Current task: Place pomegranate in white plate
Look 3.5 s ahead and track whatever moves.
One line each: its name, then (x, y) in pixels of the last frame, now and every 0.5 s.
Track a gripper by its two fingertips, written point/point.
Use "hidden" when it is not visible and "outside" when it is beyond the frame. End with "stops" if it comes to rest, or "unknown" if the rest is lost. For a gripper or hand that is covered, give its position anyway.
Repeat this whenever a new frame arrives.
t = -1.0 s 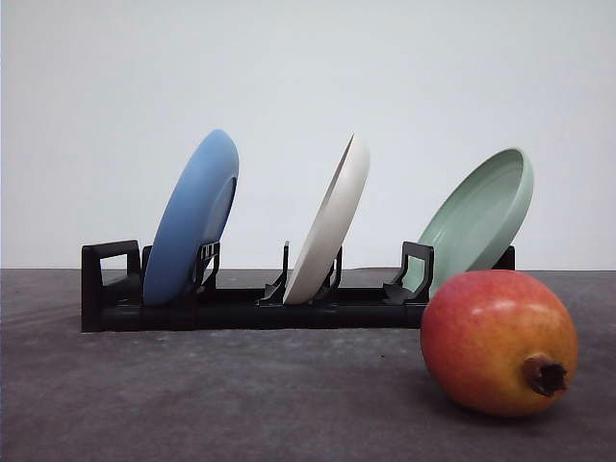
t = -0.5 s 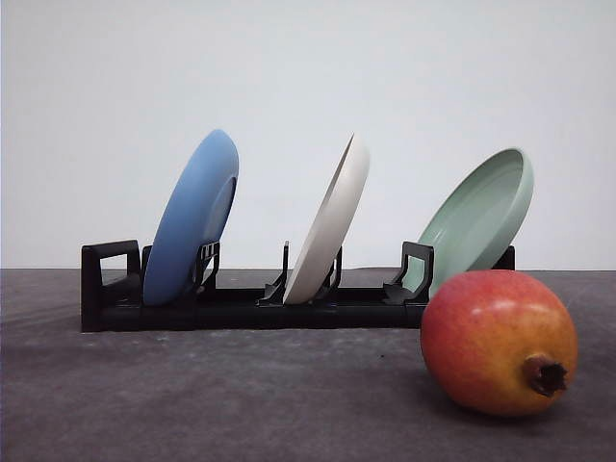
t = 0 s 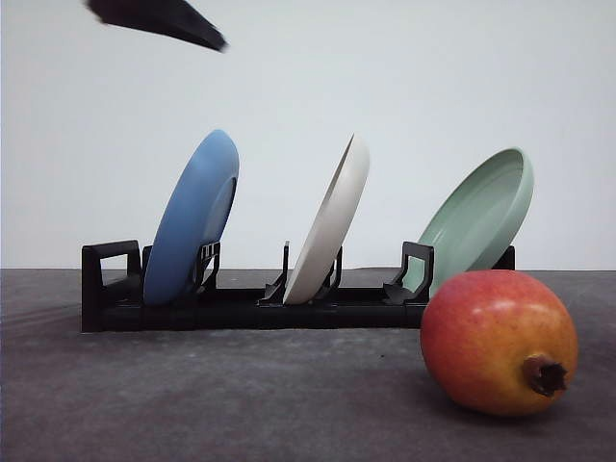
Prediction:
white plate: (328, 221) (328, 221) (328, 221) (328, 221) (331, 206) (333, 166) (268, 225) (203, 285)
robot's left gripper: (246, 41)/outside (341, 143)/(398, 119) (361, 179)/(410, 164) (375, 184)/(381, 183) (374, 182)/(374, 182) (395, 40)/(395, 40) outside (206, 194)/(206, 194)

